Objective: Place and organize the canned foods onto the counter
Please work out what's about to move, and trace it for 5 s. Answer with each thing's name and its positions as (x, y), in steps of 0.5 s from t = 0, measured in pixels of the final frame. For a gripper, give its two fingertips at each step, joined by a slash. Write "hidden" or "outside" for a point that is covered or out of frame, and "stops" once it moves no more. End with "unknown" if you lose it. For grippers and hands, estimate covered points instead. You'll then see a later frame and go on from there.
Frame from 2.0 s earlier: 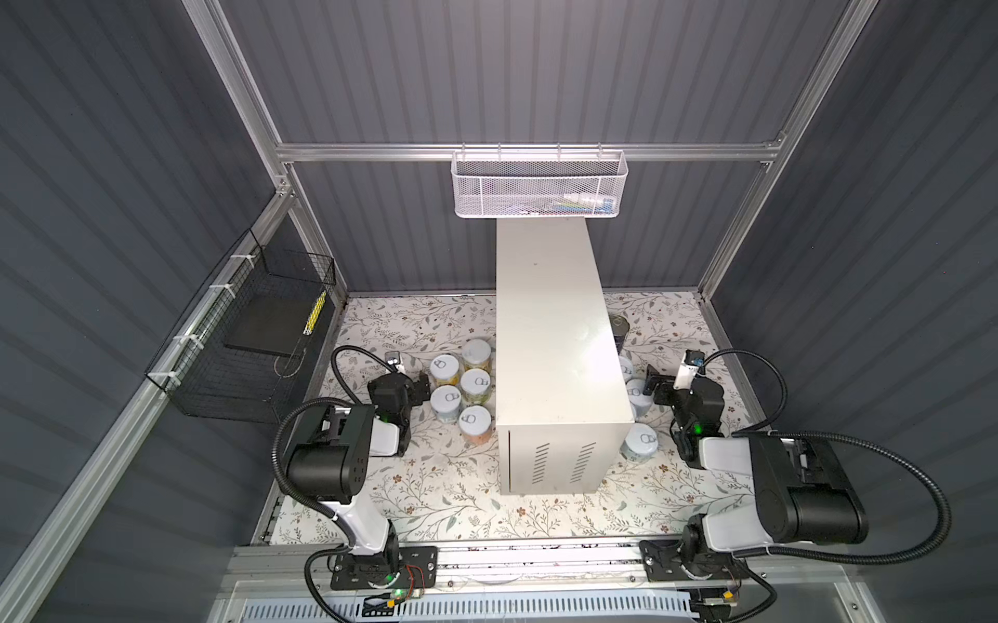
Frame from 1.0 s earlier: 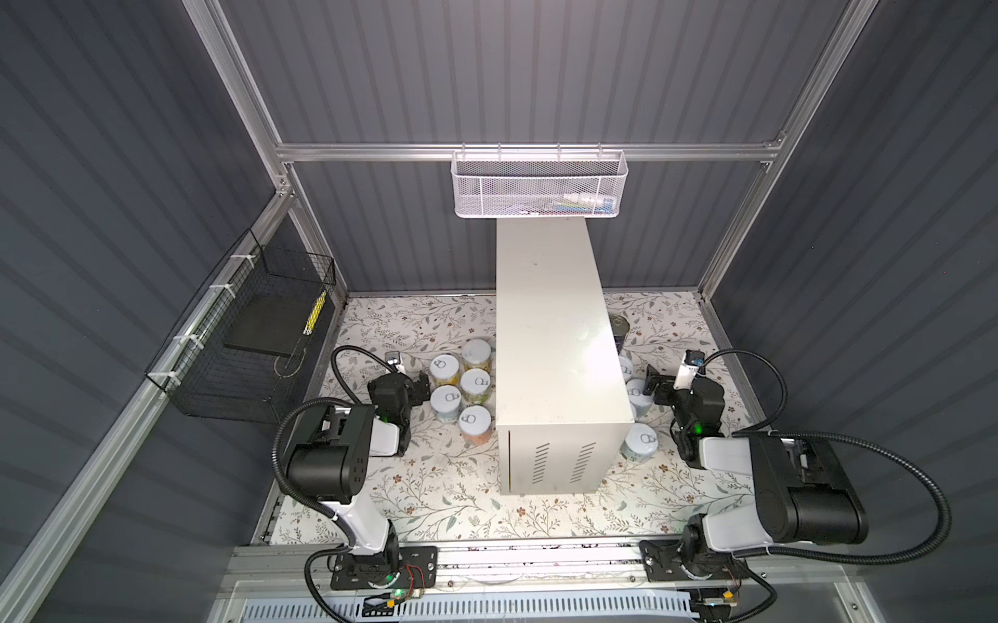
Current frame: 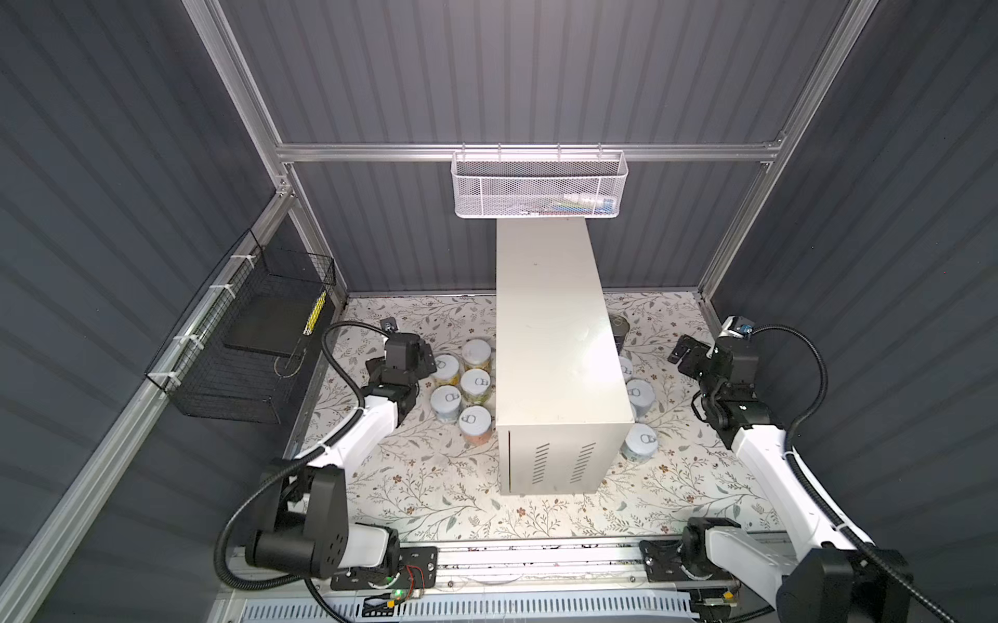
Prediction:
orange-labelled can: (476, 424) (476, 424) hidden hidden hidden hidden hidden hidden hidden hidden (499, 260)
robot's left gripper: (380, 361)/(419, 350) (425, 396)/(467, 392) (451, 424)/(492, 424) (454, 431)/(491, 429) (457, 430)/(491, 429) (463, 423)/(492, 422) (457, 430)/(487, 432) (445, 419)/(477, 421) (434, 416)/(465, 417) (410, 345)/(444, 345) (446, 259)/(482, 264)
robot's right gripper: (684, 335)/(723, 353) (662, 356)/(701, 372) (654, 359)/(693, 374) (656, 361)/(694, 376) (647, 363)/(684, 376) (639, 363)/(675, 375) (626, 374)/(662, 382) (621, 383)/(658, 391) (610, 384)/(648, 391) (634, 364)/(675, 376) (653, 358)/(695, 371)

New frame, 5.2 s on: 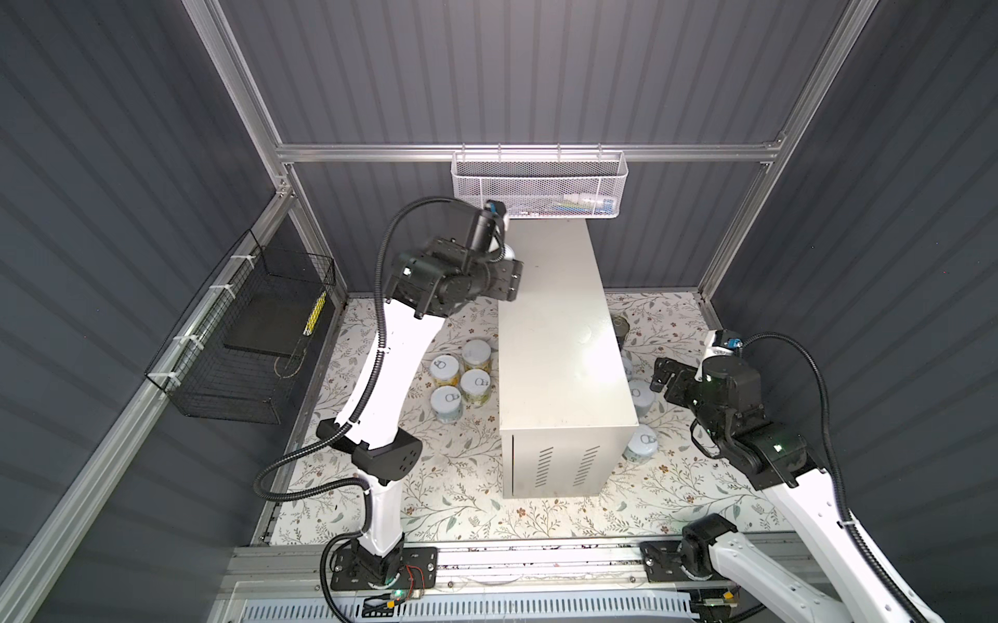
orange-labelled can: (499, 260) (529, 279) (533, 282) (534, 283) (533, 279) (527, 262) (523, 245) (528, 233) (526, 227) stops
robot's left gripper: (479, 265)/(514, 274) (511, 287)/(544, 299) (514, 285)/(557, 302) (498, 289)/(542, 307) (497, 288)/(533, 302) (506, 267)/(541, 281) (499, 250)/(529, 259) (505, 239)/(535, 247) (504, 233)/(538, 242) (494, 253)/(529, 262) (499, 246)/(527, 251)
robot's right gripper: (658, 358)/(701, 371) (670, 354)/(715, 368) (668, 357)/(712, 370) (664, 357)/(709, 371) (662, 356)/(705, 370) (651, 357)/(693, 370) (639, 356)/(679, 369) (635, 355)/(674, 368) (633, 348)/(672, 360) (645, 353)/(684, 366) (647, 358)/(684, 371)

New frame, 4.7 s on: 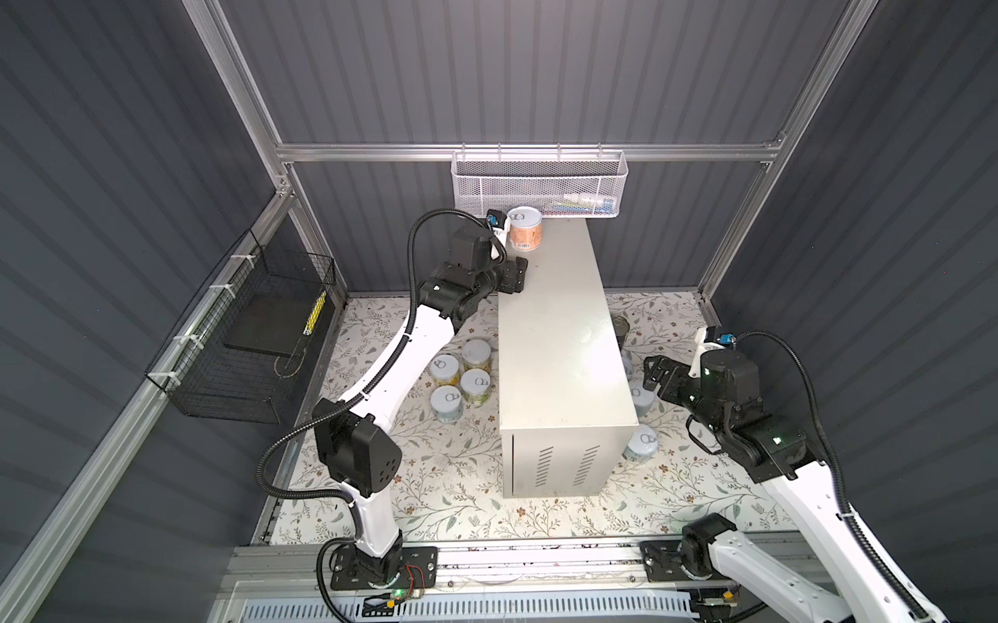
pale teal can: (639, 442) (639, 442) (639, 442) (639, 442) (639, 442) (639, 442) hidden hidden hidden hidden (677, 338)
robot's left gripper: (494, 256)/(526, 263) (505, 236)/(532, 240) (489, 247)/(529, 256) (436, 303)/(482, 309) (436, 382)/(477, 385) (454, 391)/(491, 393) (460, 399)/(496, 401) (461, 398)/(497, 400) (465, 394)/(501, 397) (456, 387)/(494, 392) (444, 388)/(484, 392)
robot's right gripper: (646, 357)/(684, 370) (648, 357)/(686, 370) (646, 359)/(686, 372) (640, 393)/(680, 407) (628, 426)/(667, 439) (619, 430)/(657, 442) (618, 438)/(651, 447) (620, 439)/(648, 446) (626, 424)/(656, 431) (655, 386)/(689, 393) (648, 348)/(684, 351)

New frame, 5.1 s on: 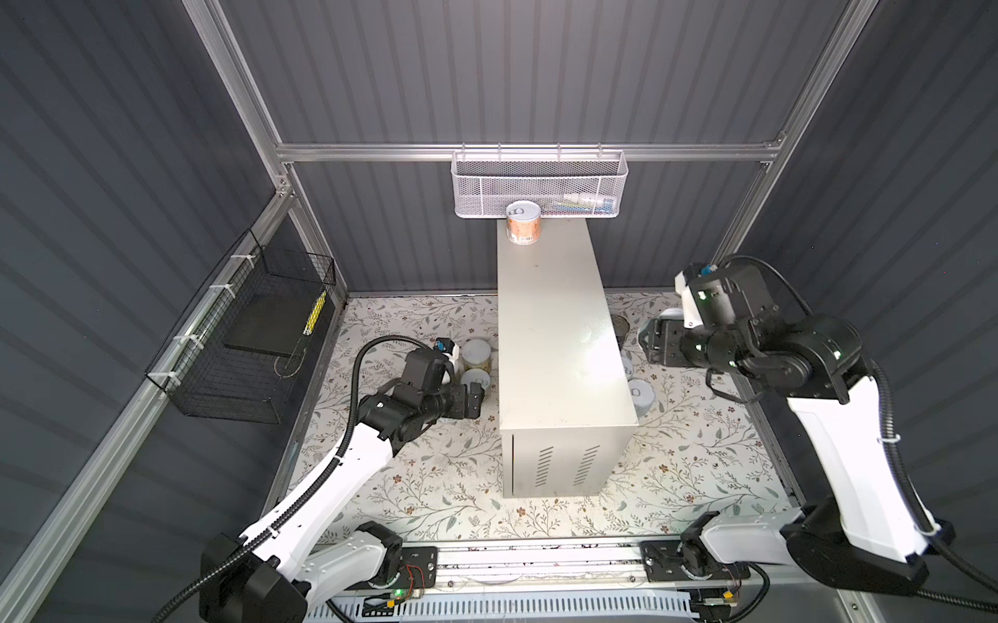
pale teal can: (669, 329) (600, 313) (591, 310) (588, 311) (586, 305) (583, 298) (582, 267) (573, 241) (569, 228) (565, 220) (564, 220)
robot's right gripper: (637, 336)/(674, 338) (576, 325)/(610, 319) (566, 324)/(603, 317) (564, 334)/(607, 324) (578, 337)/(610, 332) (574, 310)/(600, 307) (573, 277)/(598, 276) (565, 248)/(588, 248) (561, 228)/(583, 228) (559, 224)/(580, 225) (573, 225)/(600, 227)

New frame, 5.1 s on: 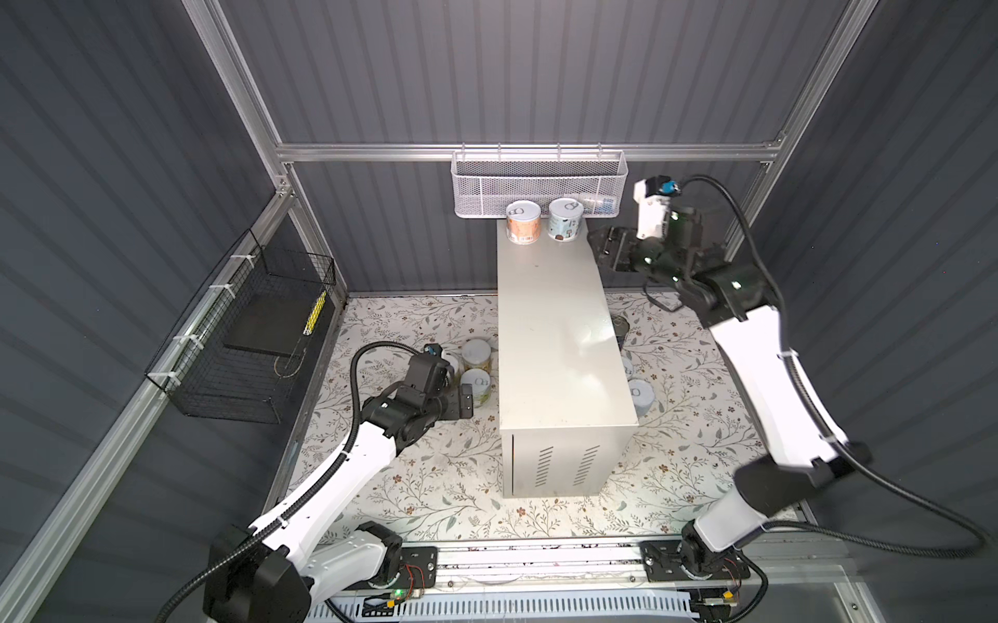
pale blue can: hidden (446, 403) (446, 403) hidden hidden hidden hidden hidden (465, 303) (512, 293) (529, 297)
robot's left gripper: (428, 396)/(469, 395) (417, 412)/(458, 407) (426, 414)/(464, 408) (429, 415)/(465, 408) (427, 412)/(461, 403) (429, 409)/(456, 401) (421, 411)/(450, 405) (412, 363)/(448, 363) (446, 308)/(483, 316) (491, 299)/(526, 313) (515, 303)/(548, 318)
robot's right gripper: (588, 235)/(620, 236) (648, 339)/(689, 346) (642, 379)/(674, 396) (641, 373)/(672, 389) (643, 372)/(674, 388) (641, 375)/(672, 390) (639, 376)/(669, 390) (641, 375)/(671, 388) (646, 371)/(676, 383) stops

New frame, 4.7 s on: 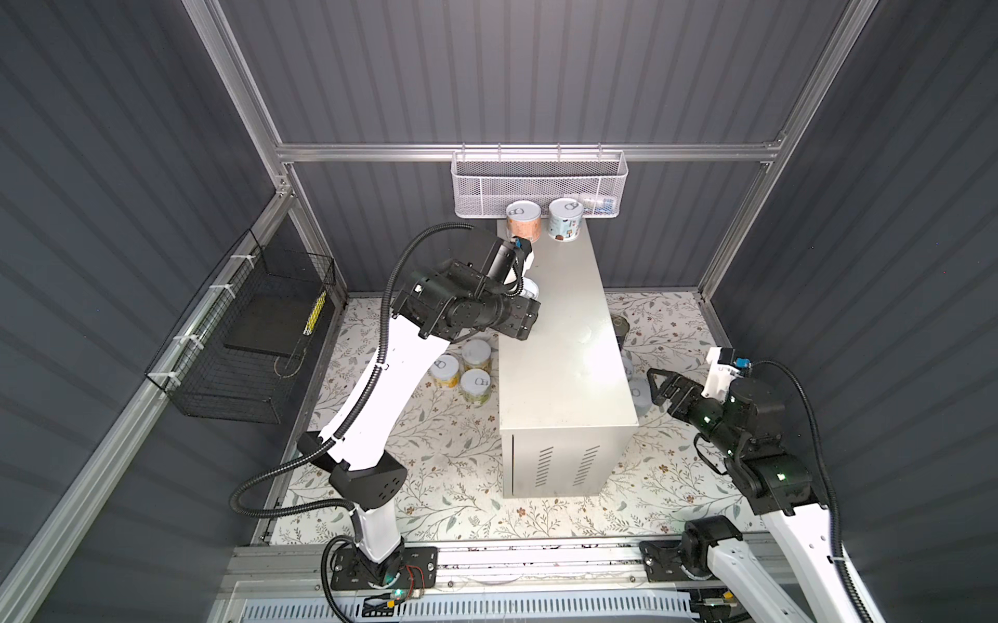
pale blue can: (522, 297) (533, 296) (536, 297) (536, 296) (539, 283) (531, 260) (529, 249) stops
robot's left gripper: (501, 303)/(535, 318) (517, 302)/(550, 317) (514, 299)/(556, 320) (511, 309)/(539, 322) (514, 296)/(542, 308) (498, 275)/(528, 284) (500, 259)/(530, 267) (498, 254)/(529, 261) (490, 263)/(533, 273) (451, 302)/(500, 312) (419, 367)/(464, 373)
robot's right gripper: (650, 370)/(681, 381) (650, 369)/(680, 381) (647, 367)/(678, 379) (646, 367)/(675, 378) (645, 364)/(673, 374) (638, 361)/(664, 372) (633, 357)/(659, 369) (632, 358)/(658, 369) (638, 359)/(666, 370) (639, 381)/(670, 395) (619, 403)/(652, 417)

